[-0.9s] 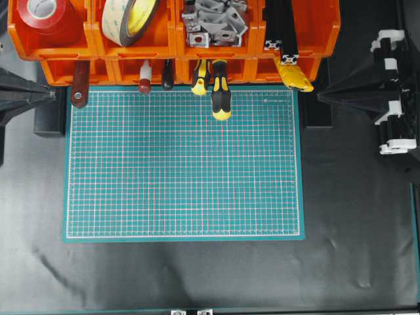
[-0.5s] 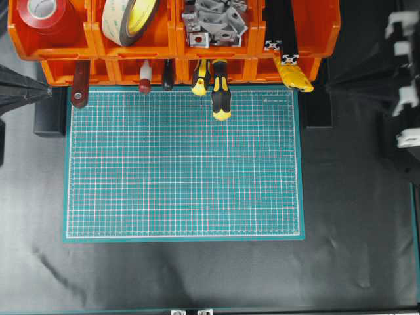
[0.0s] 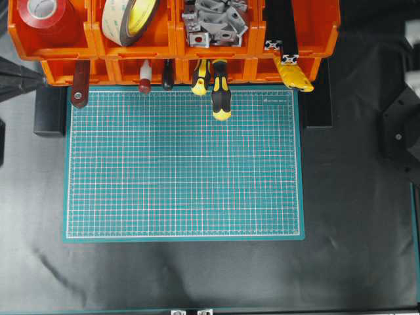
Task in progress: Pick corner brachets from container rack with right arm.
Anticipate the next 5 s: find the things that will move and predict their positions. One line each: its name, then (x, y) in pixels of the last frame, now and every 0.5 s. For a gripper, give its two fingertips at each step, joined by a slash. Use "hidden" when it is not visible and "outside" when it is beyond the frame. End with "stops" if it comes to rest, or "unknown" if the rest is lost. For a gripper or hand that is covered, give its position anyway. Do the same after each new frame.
silver corner bracket: (214, 18) (214, 18) (214, 18) (214, 18) (214, 18) (214, 18) (214, 18) hidden (229, 10) (256, 12) (264, 108)
robot's left gripper: (45, 69)/(44, 75) (40, 64)/(40, 70) (38, 64)/(38, 70) (38, 66)/(37, 72) (31, 65)/(31, 70) (31, 64)/(30, 70) (31, 64)/(30, 70) (29, 64)/(29, 70) (25, 63)/(25, 69) (20, 61)/(20, 67) (20, 63)/(19, 69)
robot's right gripper: (337, 26)/(338, 15) outside (239, 28)/outside (217, 45)/outside (212, 40)/outside (212, 39)/outside (208, 41)/(206, 13) (210, 38)/(207, 10) (218, 17)/outside (259, 14)/outside (257, 137)/(255, 104)

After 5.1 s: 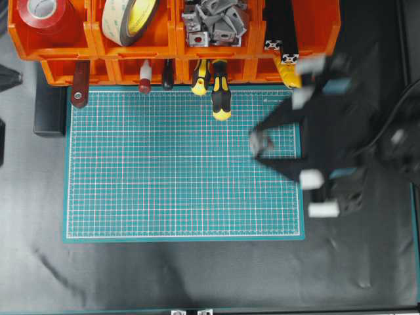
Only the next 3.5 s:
silver corner bracket: (260, 142) hidden hidden hidden hidden (180, 199) stops
robot's left gripper: (19, 68)/(18, 74) (1, 66)/(0, 72) outside outside outside outside outside outside
robot's right gripper: (254, 164)/(250, 133) (221, 206)/(217, 182) (194, 215)/(190, 193) (189, 201)/(187, 179) (191, 213)/(185, 168) (203, 234)/(196, 183) (255, 215)/(247, 164) (338, 175)/(325, 121)

